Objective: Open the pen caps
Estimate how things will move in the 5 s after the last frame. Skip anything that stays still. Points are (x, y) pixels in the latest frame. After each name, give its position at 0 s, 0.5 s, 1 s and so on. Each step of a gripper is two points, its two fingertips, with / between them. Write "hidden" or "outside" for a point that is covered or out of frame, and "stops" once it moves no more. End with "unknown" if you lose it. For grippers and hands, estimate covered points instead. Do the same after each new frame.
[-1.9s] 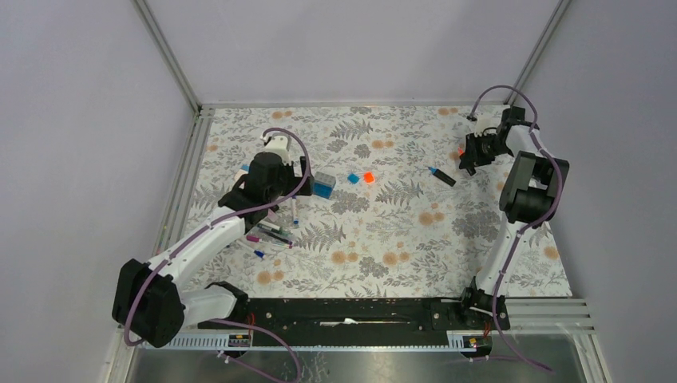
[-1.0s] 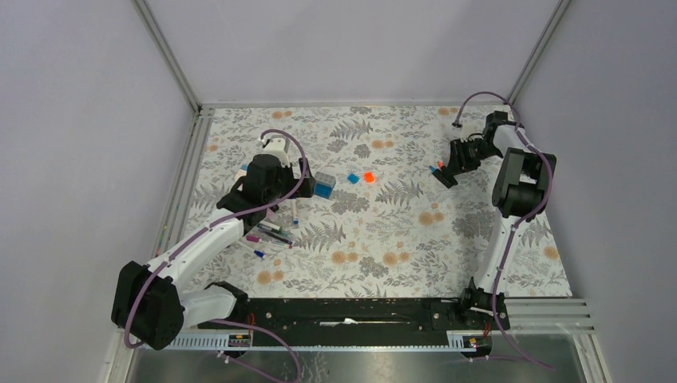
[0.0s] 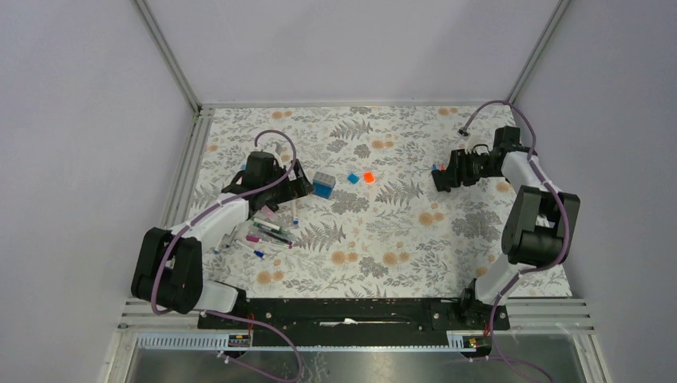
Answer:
white marker pen with blue end: (295, 205) (295, 205) (295, 205) (295, 205) (296, 196) (335, 184) (381, 183) (389, 181) (388, 180) (387, 188) (385, 192)
small blue pen cap: hidden hidden hidden hidden hidden (336, 161) (382, 159) (392, 156) (387, 156) (385, 163) (383, 168)
robot's left gripper: (290, 196)/(313, 189) (288, 195)/(306, 191) (289, 202)/(299, 200) (294, 201)/(298, 201) (296, 192)/(299, 191) (332, 177)/(335, 176) (383, 177)/(385, 177) (391, 175)/(394, 175) (366, 161)/(386, 161) (358, 159)/(375, 159) (379, 166)/(389, 165)
robot's right gripper: (437, 184)/(444, 182) (431, 188)/(438, 185) (430, 189)/(437, 186) (430, 189)/(437, 186) (427, 190)/(434, 186) (406, 192)/(409, 187) (388, 187)/(390, 187) (380, 192)/(380, 192) (379, 194)/(380, 193) (380, 202)/(380, 201) (378, 206)/(378, 206)

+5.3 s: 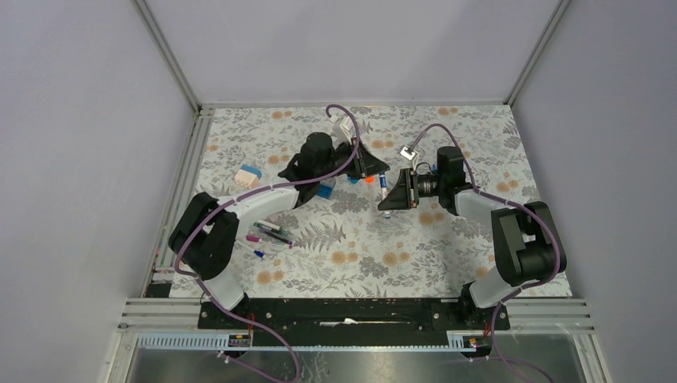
white marker pen with blue end: (384, 193) (383, 195) (383, 197) (374, 203) (401, 190) (433, 180) (441, 179) (442, 179) (447, 178) (458, 178) (460, 176)
robot's left gripper: (386, 166)/(387, 166) (385, 169)/(387, 169) (387, 171)/(388, 171) (356, 136)/(358, 135) (331, 105)/(333, 104) (371, 174)/(374, 174) (385, 177)/(388, 178) (381, 175)/(385, 176) (374, 171)/(383, 174) (330, 147)/(359, 154) (291, 176)/(322, 179)
robot's right gripper: (378, 207)/(377, 206) (378, 204)/(377, 202) (378, 202)/(377, 201) (368, 203)/(368, 202) (382, 197)/(383, 196) (434, 182)/(437, 182) (436, 183)/(438, 182) (437, 183)/(439, 182) (439, 182)/(442, 182) (453, 183)/(457, 182) (457, 178)/(460, 178)

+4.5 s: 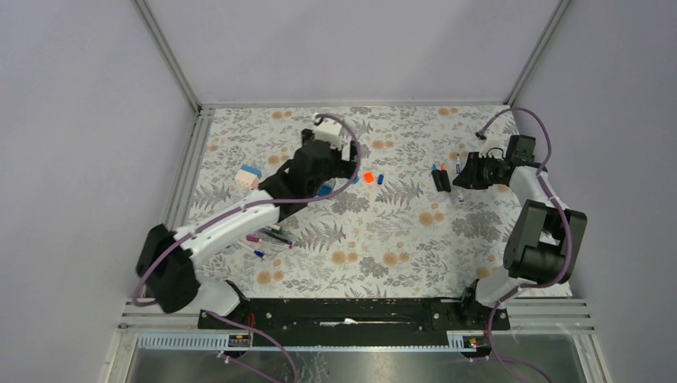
white marker pen with blue end: (459, 178) (460, 176) (457, 178) (456, 179) (457, 179) (458, 180) (458, 180) (459, 179) (461, 179) (464, 181) (445, 181)
robot's left gripper: (327, 148)/(357, 156) (291, 176)/(322, 179) (295, 178)/(325, 181) (293, 172)/(321, 172) stops

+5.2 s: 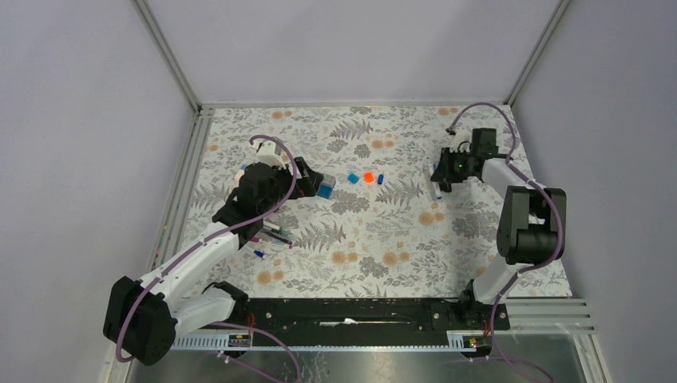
white marker pen with blue end: (435, 181) (425, 185) (426, 185) (414, 184) (415, 183) (422, 184) (431, 185) stops
robot's left gripper: (296, 177)/(322, 175) (298, 178)/(323, 176) (298, 178)/(323, 176) (297, 178)/(323, 176) (297, 178)/(323, 176) (297, 178)/(322, 176) (297, 178)/(322, 176) (292, 181)/(317, 176) (278, 205)/(305, 196) (265, 194)/(290, 183) (261, 199)/(278, 191)
robot's right gripper: (432, 179)/(435, 179) (423, 184)/(427, 184) (429, 183)/(436, 182) (417, 181)/(422, 179) (401, 189)/(401, 189) (411, 186)/(411, 186) (411, 179)/(412, 179) (404, 188)/(412, 184) (411, 183)/(423, 176) stops

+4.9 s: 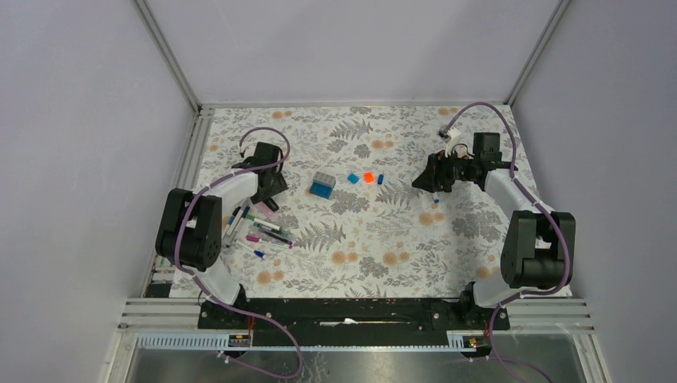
black highlighter with pink tip: (269, 201) (272, 199) (273, 198) (279, 197) (305, 186) (358, 181) (374, 177) (380, 180) (379, 180) (375, 185) (374, 186)
pink highlighter cap: hidden hidden hidden hidden (304, 169) (358, 164) (372, 160) (379, 164) (376, 164) (371, 170) (368, 171)
robot's left gripper: (262, 198)/(279, 190) (263, 201)/(276, 195) (268, 199)/(275, 195) (277, 198)/(283, 195) (303, 184)/(308, 182) (358, 179)/(362, 178) (373, 176)/(378, 175) (379, 179)/(385, 178) (378, 179)/(385, 177) (351, 162)/(374, 163) (355, 168)/(366, 174)
robot's right gripper: (413, 184)/(425, 176) (414, 184)/(426, 177) (414, 183)/(427, 176) (415, 183)/(427, 176) (409, 185)/(417, 179) (386, 193)/(391, 187) (378, 198)/(384, 192) (377, 190)/(381, 188) (377, 189)/(378, 189) (376, 194)/(376, 194) (375, 197)/(375, 196)

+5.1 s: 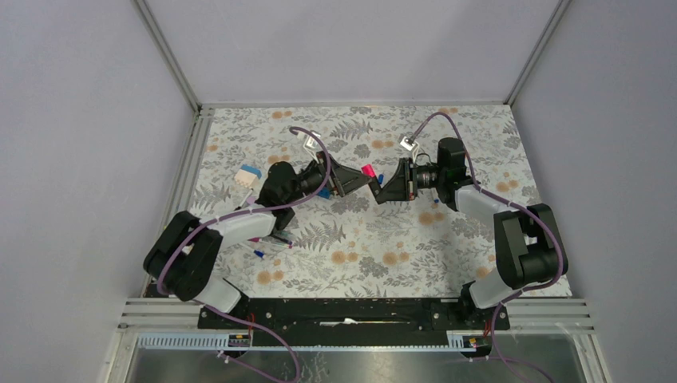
black highlighter with pink tip: (374, 186) (373, 190) (373, 193) (376, 195) (379, 196) (364, 180) (362, 181) (374, 202) (433, 176) (466, 171) (460, 178)
pink highlighter cap: (368, 170) (366, 174) (367, 177) (370, 180) (373, 181) (359, 166) (343, 148) (281, 73) hidden hidden hidden
robot's left gripper: (362, 172)/(371, 177) (368, 174)/(372, 176) (369, 176)/(370, 176) (378, 179)/(379, 179) (375, 175)/(376, 176) (360, 157)/(361, 158) (354, 153)/(355, 154) (283, 65)/(285, 66) (334, 123)/(336, 124) (375, 178)/(378, 179) (378, 181)/(380, 181)
robot's right gripper: (375, 197)/(375, 197) (371, 202)/(371, 201) (372, 203)/(371, 203) (372, 204)/(370, 200) (370, 201)/(370, 201) (356, 187)/(356, 186) (352, 184)/(353, 183) (361, 215)/(361, 214) (435, 169)/(437, 168) (461, 175)/(463, 176) (454, 182)/(461, 184)

